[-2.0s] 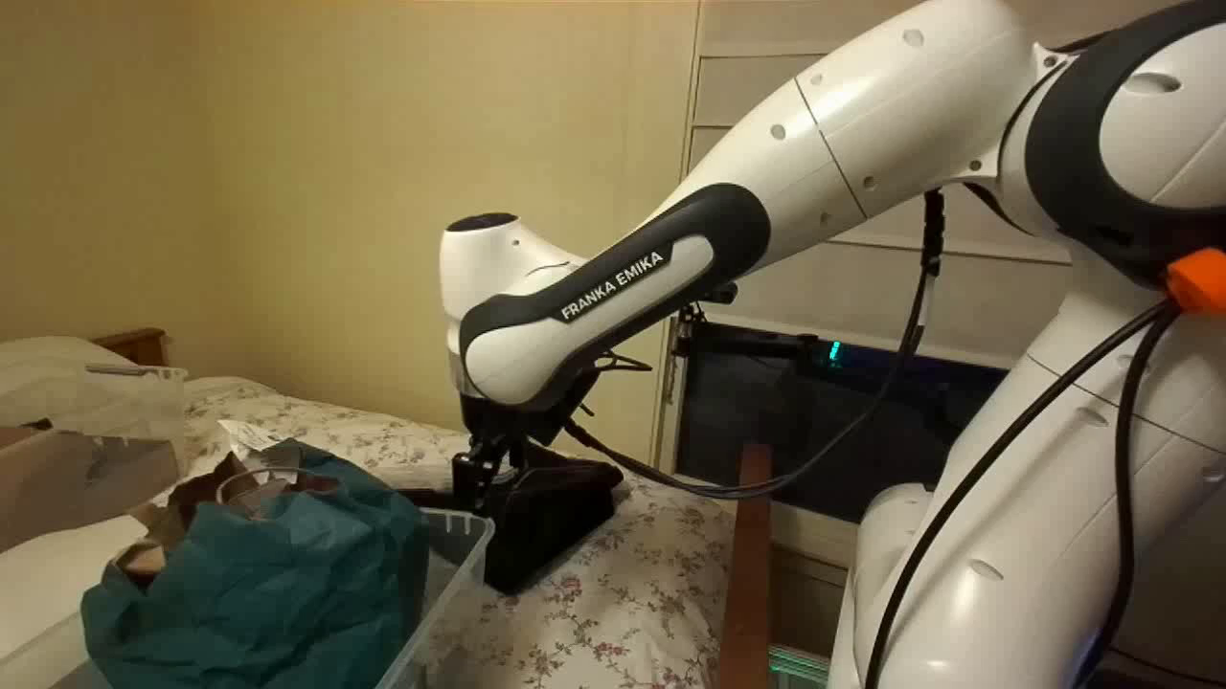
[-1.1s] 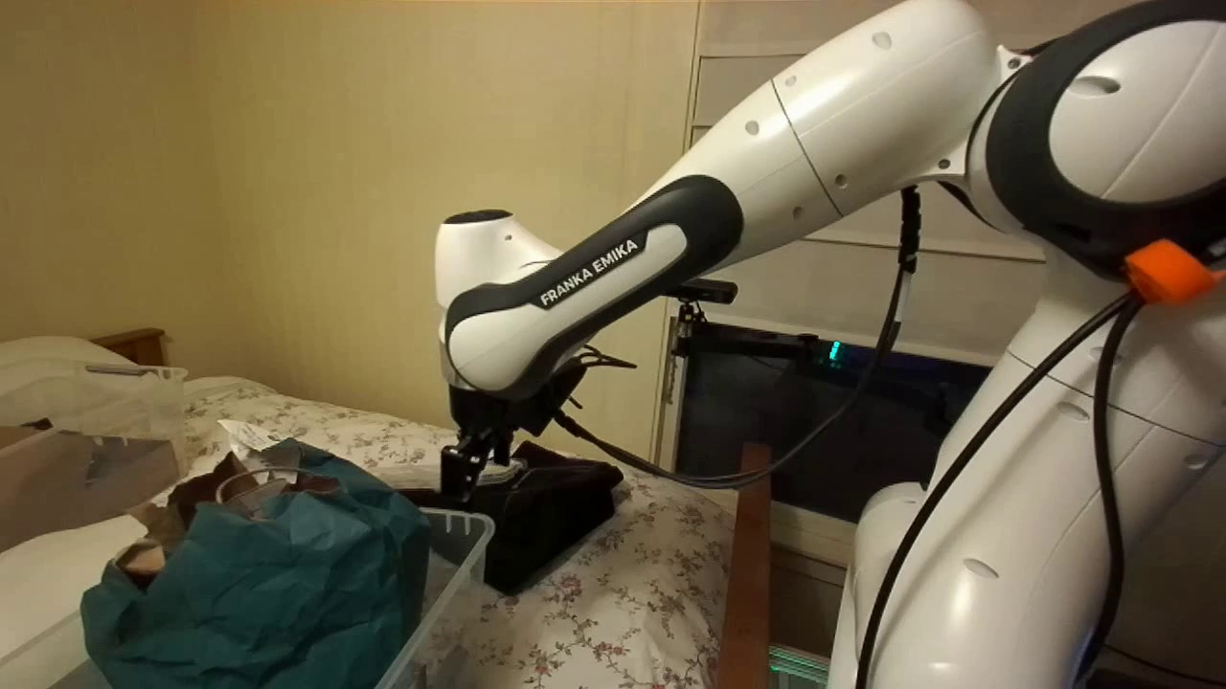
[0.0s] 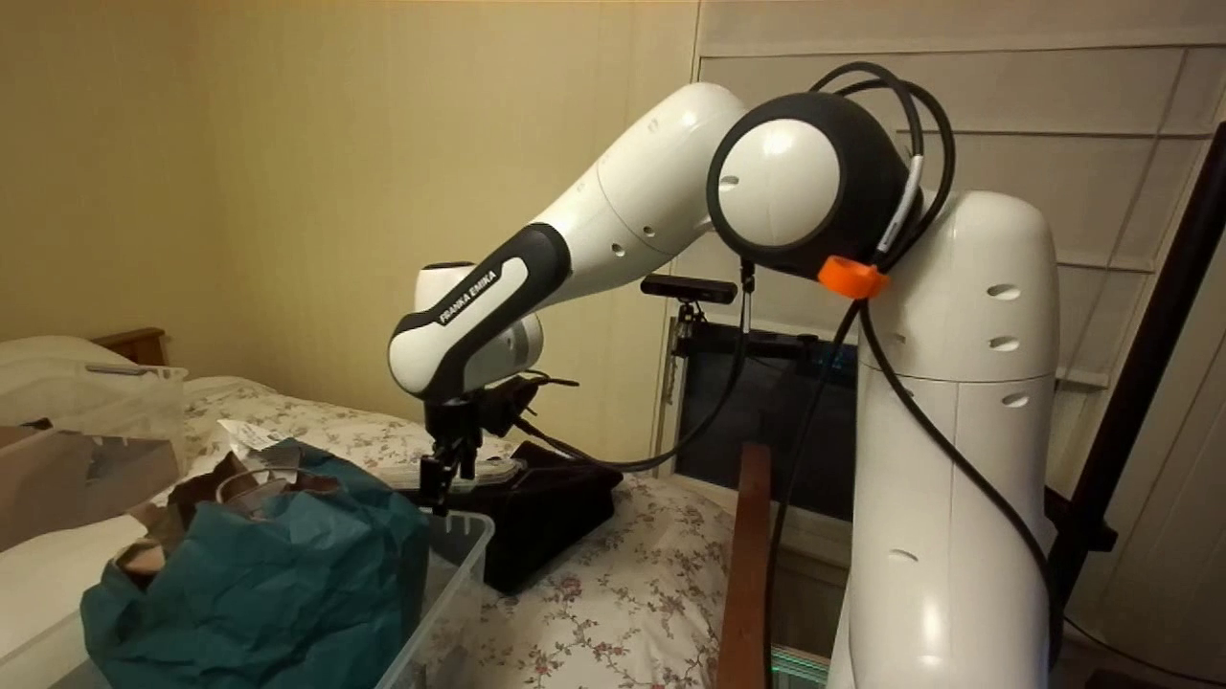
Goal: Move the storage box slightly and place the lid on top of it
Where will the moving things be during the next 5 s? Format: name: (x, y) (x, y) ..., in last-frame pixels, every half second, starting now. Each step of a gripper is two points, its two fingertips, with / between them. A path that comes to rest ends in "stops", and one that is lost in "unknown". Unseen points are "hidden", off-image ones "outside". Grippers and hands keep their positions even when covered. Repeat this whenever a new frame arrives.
clear plastic storage box: (234, 614) (233, 614) (224, 611) (249, 611) (283, 610) stops
gripper: (468, 477)/(443, 511) (472, 512)/(461, 528) (452, 521)/(447, 524) (464, 519)/(459, 521) (498, 520)/(494, 521) (506, 517)/(499, 518) (503, 433)/(472, 429) (539, 430)/(492, 419) (547, 449)/(499, 438) (515, 469)/(465, 449) (514, 472)/(476, 445)

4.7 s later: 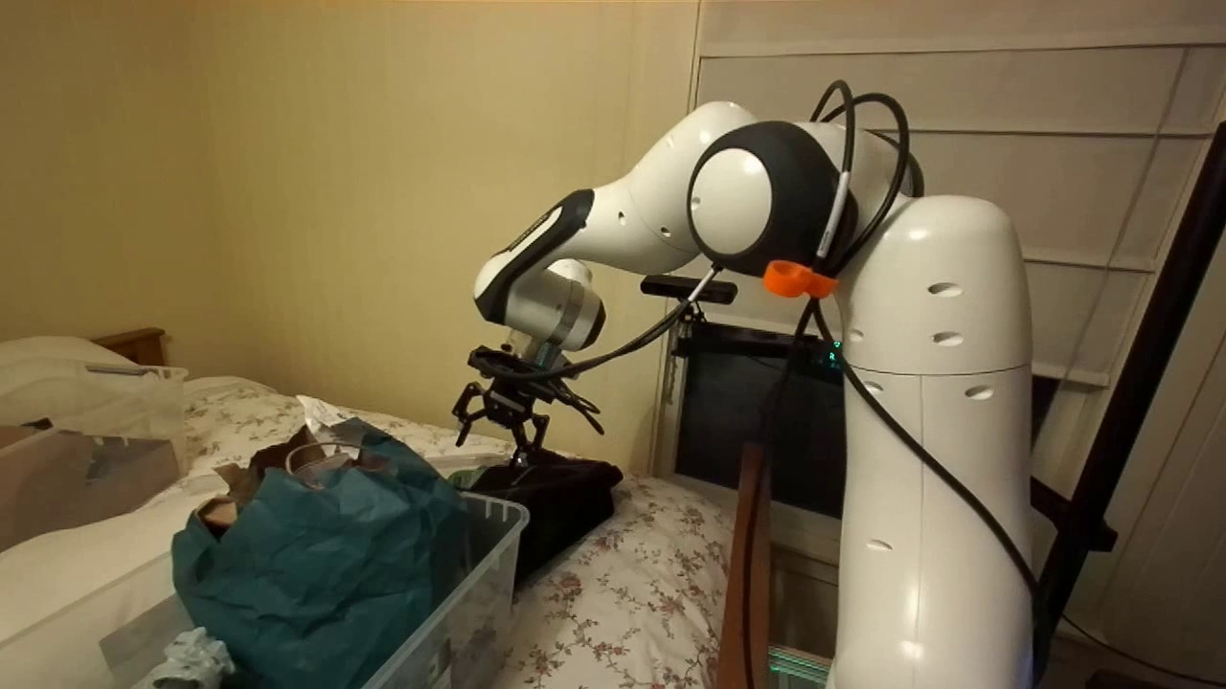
clear plastic lid: (326, 490) (326, 490) (326, 490) (326, 487) (324, 472) (305, 455) (270, 459) (263, 490) (261, 512) (261, 530) (268, 540)
gripper: (511, 469)/(464, 447) (513, 476)/(479, 447) (482, 485)/(465, 452) (471, 475)/(467, 454) (462, 437)/(460, 431) (438, 374)/(437, 373) (431, 352)/(431, 352) (446, 384)/(446, 384) (463, 430)/(463, 430) (465, 463)/(465, 463) (453, 490)/(453, 490)

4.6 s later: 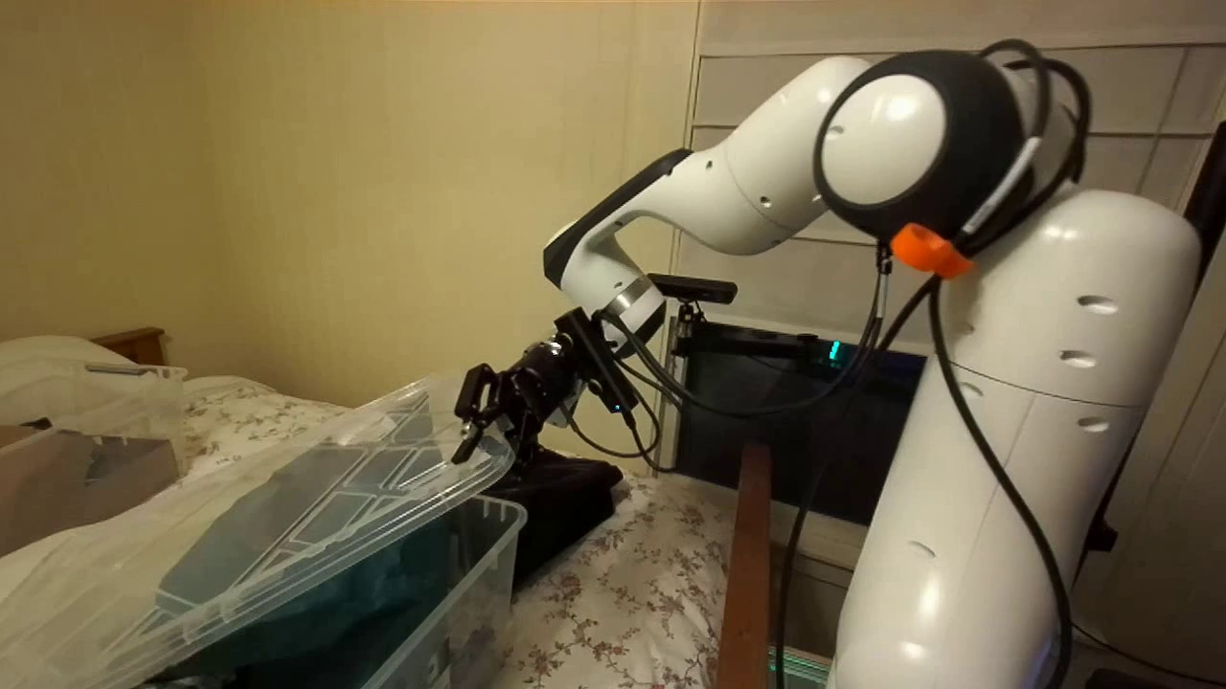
clear plastic lid: (261, 534) (270, 542) (280, 550) (289, 557) (285, 559) (277, 559) (264, 556) (250, 553) (266, 563) stops
gripper: (462, 467)/(462, 467) (453, 491)/(453, 491) (470, 475)/(470, 475) (518, 479)/(518, 479) (510, 511)/(510, 511) (466, 468)/(466, 468) (434, 444)/(434, 444) (443, 425)/(443, 425) (468, 450)/(468, 450) (487, 478)/(477, 467) (508, 469)/(478, 439)

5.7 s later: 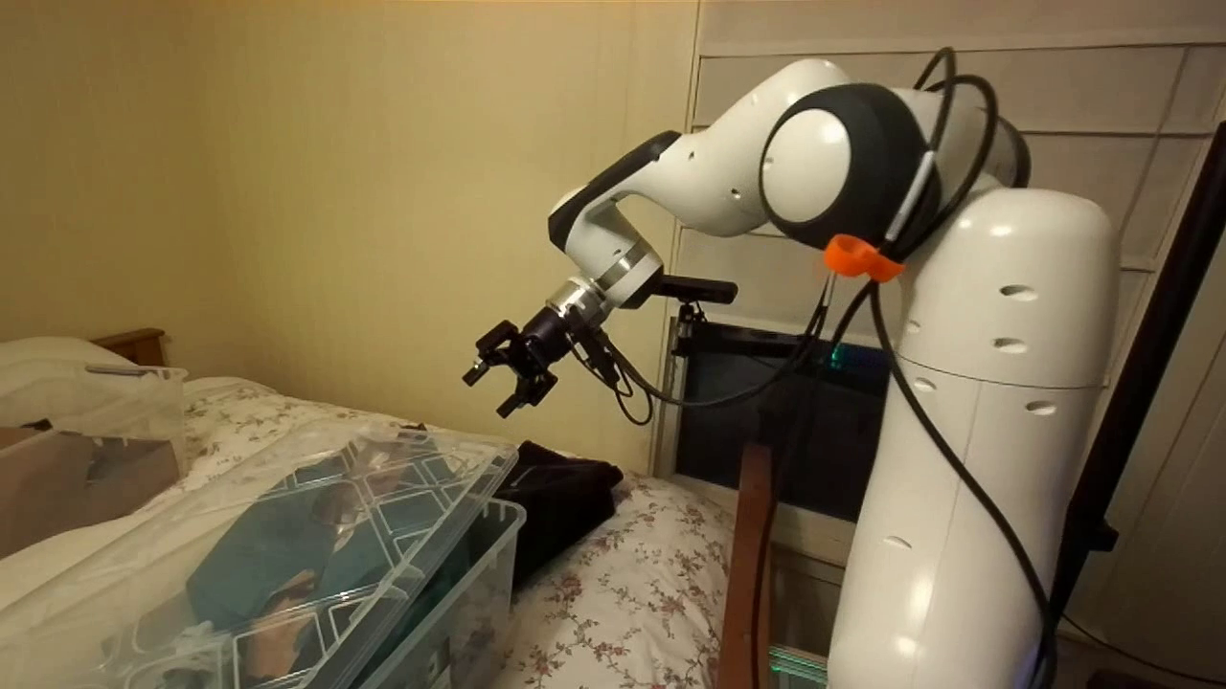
gripper: (502, 417)/(470, 387) (433, 410)/(413, 403) (388, 402)/(387, 402) (401, 394)/(401, 394) (424, 388)/(424, 389) (450, 434)/(450, 434) (466, 467)/(466, 467) (475, 477)/(474, 477) (472, 479)/(471, 479) (439, 423)/(418, 433) (467, 360)/(421, 375)

